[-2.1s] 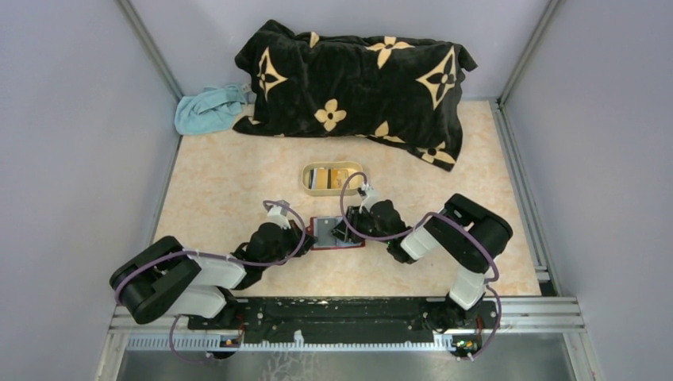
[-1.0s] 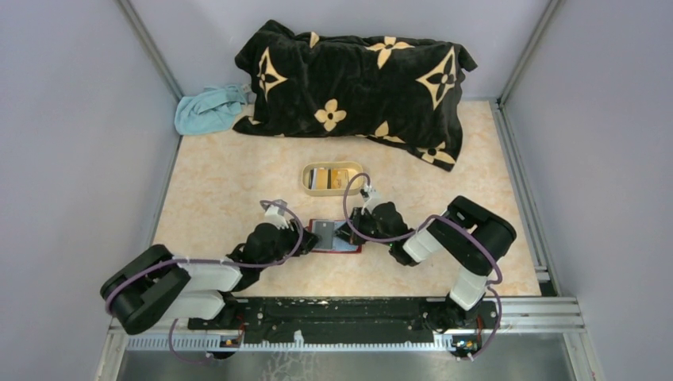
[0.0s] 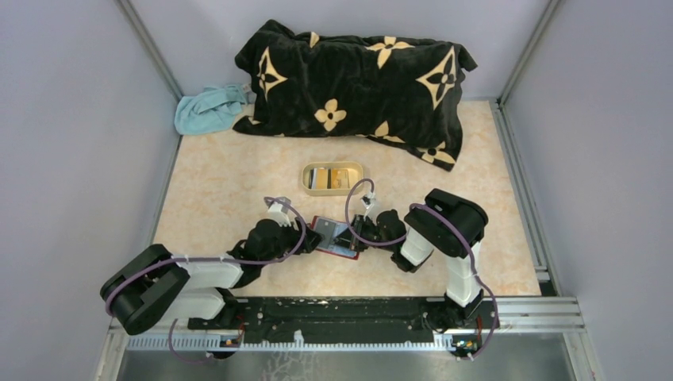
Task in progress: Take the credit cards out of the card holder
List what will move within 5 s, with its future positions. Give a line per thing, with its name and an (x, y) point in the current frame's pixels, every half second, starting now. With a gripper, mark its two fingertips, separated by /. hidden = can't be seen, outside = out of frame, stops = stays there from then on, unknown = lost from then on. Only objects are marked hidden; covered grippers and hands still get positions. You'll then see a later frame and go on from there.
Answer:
robot's left gripper: (310, 235)/(323, 236) (309, 233)/(322, 234) (310, 237)/(324, 238) (312, 237)/(325, 239) (314, 234)/(327, 236) (319, 238)/(330, 239) (325, 238)/(330, 239) stops
robot's right gripper: (331, 241)/(331, 241) (331, 240)/(331, 240) (331, 240)/(331, 240) (331, 240)/(331, 240) (330, 240)/(330, 240) (330, 240)/(330, 240) (337, 236)/(339, 236) (331, 226)/(346, 225) stops

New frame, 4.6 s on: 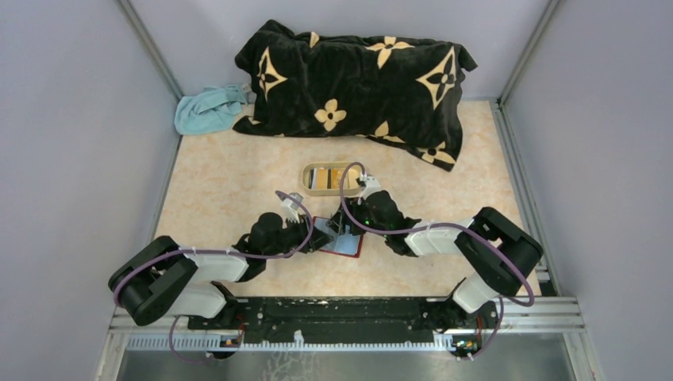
dark grey credit card: (335, 231) (336, 233) (336, 234) (337, 234) (341, 236) (341, 236) (343, 237) (344, 237) stops
robot's left gripper: (329, 237)/(332, 237) (329, 236)/(332, 237) (326, 235)/(330, 236) (326, 237)/(330, 237) (325, 239)/(329, 240) (324, 239)/(328, 239) (323, 237)/(327, 238) (322, 235)/(326, 236) (325, 243)/(330, 244) (326, 245)/(330, 246) (315, 236)/(327, 239)

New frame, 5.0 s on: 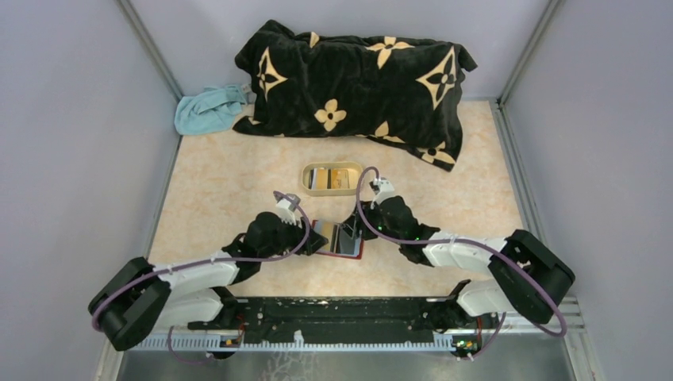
robot's left gripper: (316, 237)/(327, 240) (316, 240)/(317, 240) (317, 240)/(317, 240) (314, 233)/(327, 236) (325, 232)/(332, 234) (309, 235)/(309, 235) (317, 243)/(317, 243) stops
robot's right gripper: (340, 225)/(352, 223) (327, 236)/(342, 234) (323, 237)/(334, 237) (334, 241)/(344, 240) (340, 243)/(343, 243) (335, 240)/(338, 240) (329, 239)/(341, 239) (329, 238)/(338, 238) (329, 240)/(336, 240) (327, 240)/(332, 240) (326, 243)/(330, 242)

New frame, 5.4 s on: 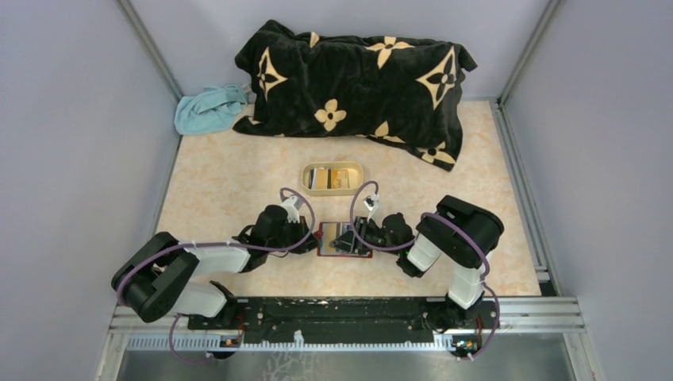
gold credit card with black stripe: (333, 239) (340, 240) (339, 240) (340, 239) (350, 237) (359, 226) (347, 193) (332, 173) (331, 176) stops
robot's left gripper: (320, 243)/(320, 243) (322, 242)/(322, 242) (322, 242)/(322, 242) (323, 242)/(323, 242) (323, 241)/(323, 241) (310, 237)/(328, 239) (302, 238)/(323, 239) (293, 236)/(315, 236) (290, 241)/(312, 241) (301, 237)/(305, 237) (319, 226)/(334, 228)
robot's right gripper: (330, 243)/(333, 243) (336, 243)/(340, 243) (343, 244)/(346, 243) (346, 245)/(346, 245) (357, 243)/(357, 243) (370, 232)/(370, 232) (354, 201)/(354, 201) (338, 174)/(338, 174) (337, 180)/(337, 180) (345, 172)/(351, 172) (349, 244)/(349, 244)

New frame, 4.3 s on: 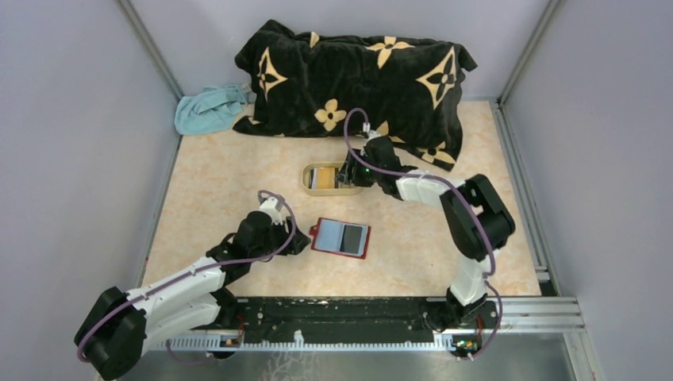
robot's left gripper: (296, 238)/(308, 239) (312, 230)/(325, 232) (324, 225)/(341, 228) (330, 231)/(344, 233) (336, 238)/(350, 238) (335, 237)/(350, 237) (335, 237)/(350, 237) (341, 237)/(354, 237) (345, 239)/(345, 239) (339, 237)/(341, 237) (339, 240)/(339, 240)
robot's right gripper: (336, 178)/(346, 179) (345, 210)/(345, 210) (361, 261)/(361, 261) (363, 257)/(363, 257) (362, 242)/(362, 242) (362, 238)/(362, 238) (361, 239)/(361, 239) (360, 238)/(360, 238) stops

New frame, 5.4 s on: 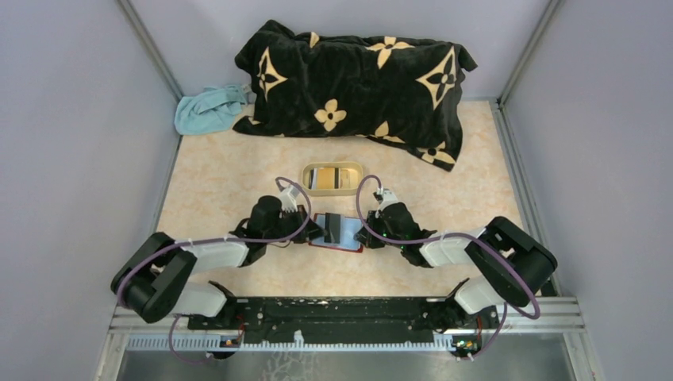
dark grey credit card: (332, 228) (317, 219) (330, 220) (332, 222) (333, 211) (338, 180) (334, 178) (335, 180) (348, 180) stops
robot's left gripper: (326, 232)/(326, 232) (311, 223)/(311, 223) (323, 226)/(323, 226) (324, 227)/(324, 227) (322, 225)/(324, 225) (307, 222)/(316, 224) (302, 224)/(313, 225) (302, 225)/(314, 226) (313, 229)/(313, 229) (314, 239)/(319, 239) (315, 236)/(320, 237)
robot's right gripper: (356, 236)/(356, 236) (358, 236)/(358, 236) (341, 225)/(353, 220) (338, 225)/(341, 223) (339, 219)/(339, 219) (340, 173)/(340, 173) (339, 178)/(339, 178) (337, 176)/(343, 176) (359, 186)/(359, 186) (351, 229)/(351, 229) (349, 233)/(349, 233)

